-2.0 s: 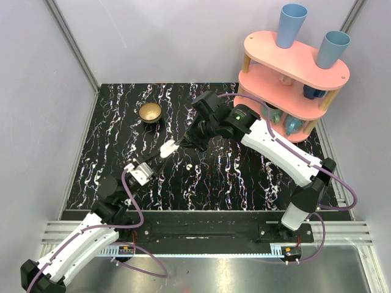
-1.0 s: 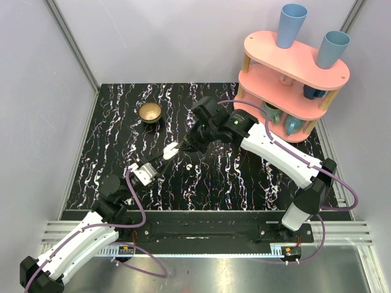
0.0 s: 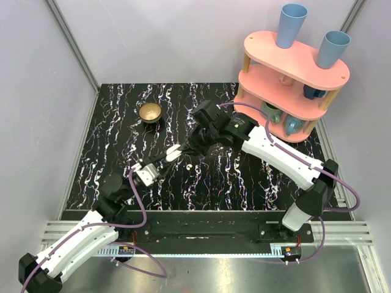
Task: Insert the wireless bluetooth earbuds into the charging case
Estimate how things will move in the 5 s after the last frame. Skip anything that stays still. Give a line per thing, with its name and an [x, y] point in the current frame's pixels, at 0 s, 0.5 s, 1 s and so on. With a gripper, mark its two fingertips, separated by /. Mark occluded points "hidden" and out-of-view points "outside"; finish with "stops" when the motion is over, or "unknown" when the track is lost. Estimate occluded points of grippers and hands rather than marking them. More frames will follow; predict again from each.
white charging case: [173, 153] [172, 150] [169, 150] [163, 149] [153, 151] [147, 153] stops
white earbud: [178, 151] [177, 148] [174, 147] [168, 146] [159, 148] [153, 151] stops
left gripper: [169, 154]/[175, 159] [166, 152]/[173, 157] [164, 152]/[171, 157] [158, 152]/[166, 157] [149, 155]/[158, 159] [143, 157]/[153, 161] stops
right gripper: [178, 149]/[181, 153] [178, 143]/[183, 148] [180, 141]/[183, 144] [193, 137]/[196, 141] [199, 145]/[201, 151] [195, 156]/[198, 162] [189, 157]/[194, 159] [188, 159]/[194, 160] [188, 161]/[194, 162] [187, 163]/[193, 164] [188, 165]/[193, 166]

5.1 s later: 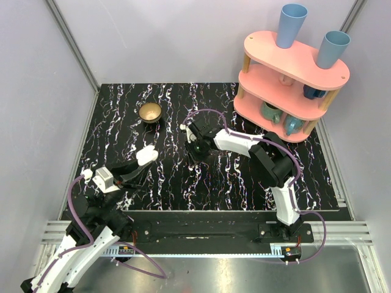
white charging case: [147, 156] [147, 156] [148, 155] [151, 154] [157, 151] [160, 151] [161, 150] [159, 150] stops
white earbud: [191, 168] [201, 175] [203, 165] [199, 149] [186, 142] [169, 151] [169, 145] [163, 142] [157, 145] [156, 150] [157, 149]
white earbud: [152, 153] [153, 153] [153, 153] [156, 152] [162, 150] [165, 149] [166, 148] hidden hidden hidden hidden
left gripper: [143, 159]/[152, 163] [143, 159]/[153, 163] [144, 159]/[153, 163] [147, 158]/[156, 161] [153, 155]/[162, 159] [156, 154]/[164, 158] [157, 154]/[165, 158] [155, 154]/[164, 158] stops
right gripper: [189, 165]/[194, 166] [200, 172]/[204, 174] [203, 162]/[206, 165] [200, 147]/[201, 151] [188, 141]/[189, 144] [170, 149]/[171, 153] [170, 143]/[171, 147] [164, 140]/[165, 144] [157, 143]/[158, 147] [156, 148]/[157, 152] [156, 147]/[158, 151]

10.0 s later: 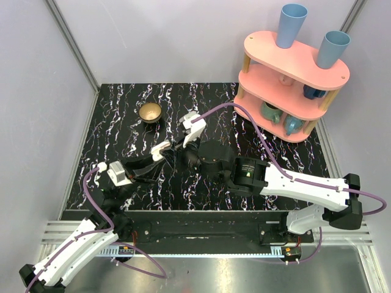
white charging case: [161, 151] [160, 150] [160, 150] [161, 150] [162, 151] [163, 152] [169, 155] [177, 160] [179, 163] [177, 160] [185, 162]
white earbud: [159, 153] [159, 152] [159, 152] [159, 152] [160, 153] [161, 154] [167, 156] [175, 161] hidden hidden hidden
white earbud: [166, 148] hidden [165, 148] [165, 148] [167, 149] [169, 151] [174, 154] [183, 159] hidden hidden hidden
left gripper: [156, 155]/[165, 159] [156, 154]/[164, 159] [156, 154]/[164, 159] [156, 154]/[164, 159] [158, 155]/[166, 159] [159, 155]/[168, 159] [164, 157]/[174, 162] [173, 161]/[182, 167] [174, 162]/[183, 168] [173, 159]/[182, 165] [182, 159]/[189, 166]
right gripper: [160, 150]/[161, 154] [157, 150]/[158, 153] [158, 150]/[159, 154] [157, 151]/[158, 154] [165, 138]/[167, 142] [175, 129]/[177, 133] [172, 128]/[173, 132] [180, 141]/[182, 145] [174, 150]/[177, 153] [180, 151]/[185, 157] [196, 150]/[203, 162]

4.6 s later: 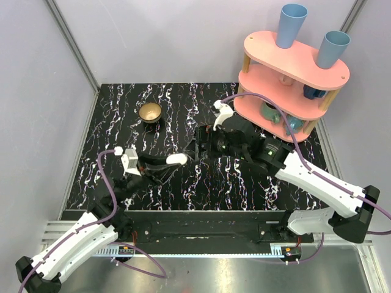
white charging case: [177, 159] [189, 162] [199, 157] [204, 161] [205, 164] [206, 165] [205, 166] [202, 166] stops
left gripper: [172, 158]/[181, 164] [185, 160]/[191, 166] [197, 154]/[201, 159] [201, 158]/[206, 162] [202, 160]/[207, 164] [203, 161]/[208, 165] [203, 161]/[205, 167] [202, 160]/[200, 169] [196, 160]/[196, 169] [180, 155]/[180, 166] [165, 150]/[165, 163]
right gripper: [183, 150]/[188, 158] [201, 150]/[209, 163] [217, 148]/[223, 162] [223, 149]/[228, 164] [225, 151]/[231, 167] [226, 152]/[232, 168] [227, 154]/[233, 169] [229, 155]/[234, 170] [229, 155]/[234, 170] [232, 151]/[235, 166] [243, 141]/[242, 154]

